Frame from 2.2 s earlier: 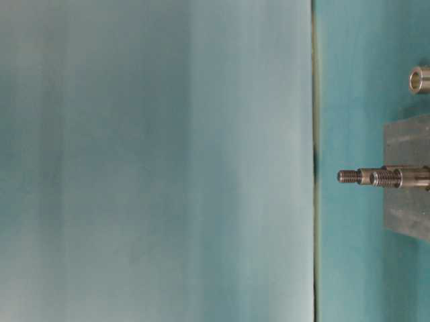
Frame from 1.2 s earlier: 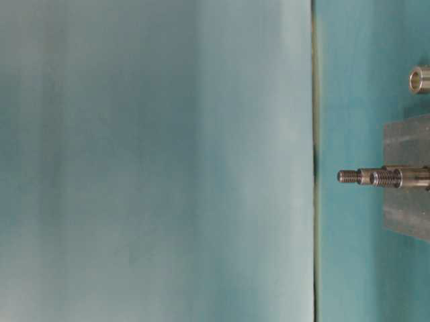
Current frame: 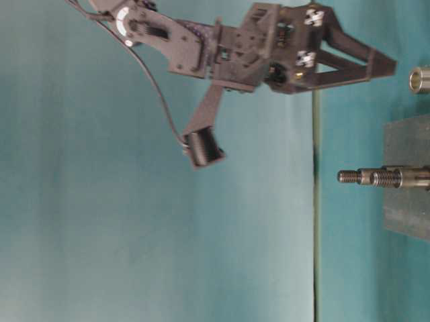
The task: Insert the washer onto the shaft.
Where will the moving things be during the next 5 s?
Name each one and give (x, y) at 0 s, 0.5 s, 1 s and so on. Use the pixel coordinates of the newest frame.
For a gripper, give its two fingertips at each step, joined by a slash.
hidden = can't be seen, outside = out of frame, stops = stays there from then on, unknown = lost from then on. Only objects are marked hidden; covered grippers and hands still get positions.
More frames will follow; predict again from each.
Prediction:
small metal washer: (421, 80) (421, 80) (421, 80) (421, 78) (354, 109) (319, 162) (325, 175) (342, 176) (365, 176) (378, 176) (378, 176)
robot's right gripper: (392, 74)/(363, 82) (426, 77)/(391, 88) outside/(409, 90) outside/(415, 87) (354, 117)/(343, 120) (313, 173)/(304, 173) (331, 184)/(321, 184) (347, 182)/(336, 182) (364, 181)/(333, 182) (380, 185)/(357, 184) (355, 192)/(334, 188)

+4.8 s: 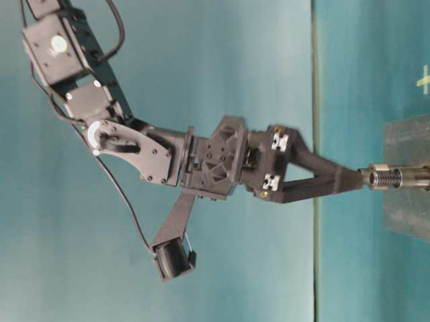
large metal washer: hidden hidden hidden hidden hidden hidden hidden (381, 118) (371, 152) (366, 179) (387, 180)
robot's right gripper: (362, 188)/(341, 185) (369, 174)/(345, 175) (382, 98)/(357, 110) outside/(427, 75) outside outside outside (352, 158)/(339, 158) (367, 180)/(352, 180) (374, 180)/(358, 181) (395, 179)/(377, 180)

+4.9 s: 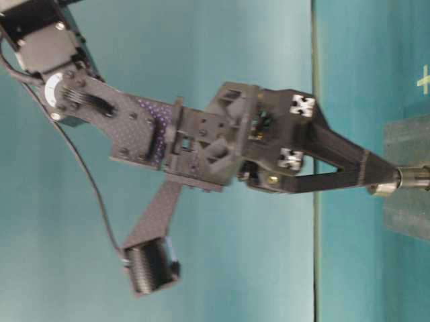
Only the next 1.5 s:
large metal washer: (382, 180) (409, 180) (420, 180) (420, 180)
robot's right gripper: (388, 182)/(371, 183) (421, 182)/(377, 184) outside/(393, 185) (428, 190)/(391, 188)

